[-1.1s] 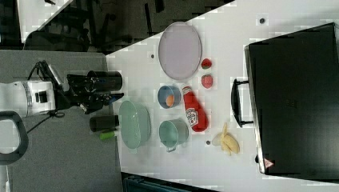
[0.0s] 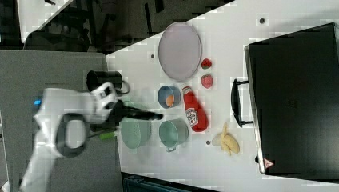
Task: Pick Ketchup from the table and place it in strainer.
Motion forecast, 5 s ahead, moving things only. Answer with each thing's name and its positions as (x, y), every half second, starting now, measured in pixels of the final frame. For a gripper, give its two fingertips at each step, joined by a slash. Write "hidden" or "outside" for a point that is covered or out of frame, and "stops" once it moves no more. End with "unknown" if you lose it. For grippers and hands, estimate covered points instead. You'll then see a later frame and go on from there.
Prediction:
red ketchup bottle: (195, 110) (195, 110) (195, 110) (194, 109) (193, 107) (168, 107) (139, 107) (119, 109) (124, 116) (130, 124) (133, 126)
black robot gripper: (163, 116)/(158, 117) (184, 111)/(180, 111) (192, 110)/(187, 109) (197, 112)/(189, 111) (203, 113)/(190, 112) (179, 114)/(167, 113) (150, 115)/(138, 114) (130, 117)/(118, 117) (131, 124)/(121, 124) (133, 131)/(125, 132) (131, 128)/(124, 129)

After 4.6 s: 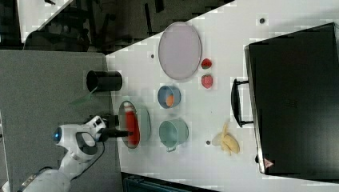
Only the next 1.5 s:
black robot gripper: (133, 133)/(126, 134) (131, 125)/(124, 127) (128, 118)/(122, 119) (126, 110)/(120, 112)

